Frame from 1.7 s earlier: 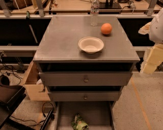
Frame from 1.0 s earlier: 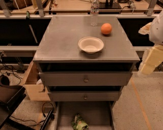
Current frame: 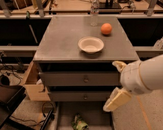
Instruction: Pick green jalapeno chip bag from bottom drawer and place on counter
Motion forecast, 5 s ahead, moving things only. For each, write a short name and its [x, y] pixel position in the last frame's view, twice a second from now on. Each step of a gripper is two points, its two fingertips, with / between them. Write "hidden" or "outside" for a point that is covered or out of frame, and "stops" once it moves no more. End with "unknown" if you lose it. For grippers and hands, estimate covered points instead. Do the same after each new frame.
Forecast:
robot gripper with yellow fingers: [113, 63]/[104, 110] [104, 77]/[94, 120] [99, 83]/[89, 125] [97, 93]/[87, 129] [97, 99]/[86, 129] [97, 103]/[85, 129] [96, 106]/[84, 129] [94, 109]/[83, 129] [92, 112]/[81, 129] [91, 114]/[80, 129] [90, 115]/[79, 129]

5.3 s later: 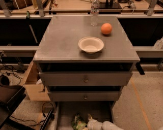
robot gripper with yellow fingers: [88, 114]/[78, 129] [87, 112]/[76, 129] [87, 111]/[77, 129] [87, 110]/[77, 129] [87, 111]/[78, 129] [87, 112]/[78, 129] [86, 114]/[78, 129] [82, 119]/[78, 129] [80, 122]/[79, 127] [79, 123]/[79, 124] [79, 123]/[79, 124]

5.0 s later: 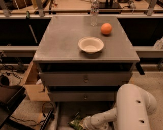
green jalapeno chip bag: [78, 123] [80, 121] [82, 117] [84, 110] [87, 105] [89, 102] [87, 100] [83, 86] [78, 70] [73, 56] [68, 49]
robot gripper with yellow fingers: [79, 123]/[79, 124] [82, 121]/[82, 123] [85, 115]/[85, 117] [88, 107]/[88, 109] [92, 102]/[92, 104] [94, 99]/[94, 101] [93, 96]/[93, 99] [89, 82]/[89, 85] [84, 64]/[84, 67] [78, 49]/[78, 52] [74, 42]/[73, 45]

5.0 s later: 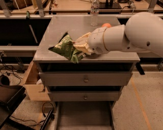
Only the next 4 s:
green jalapeno chip bag: [68, 49] [68, 39] [68, 32] [67, 26] [65, 19] [64, 15] [63, 15] [64, 19] [66, 29]
robot gripper with yellow fingers: [74, 42]/[73, 45] [73, 33]/[72, 35] [71, 25]/[71, 28] [69, 20]/[69, 22] [67, 12]/[66, 14] [65, 9]/[65, 11] [64, 8]/[64, 10] [65, 7]/[63, 13] [68, 3]/[62, 21]

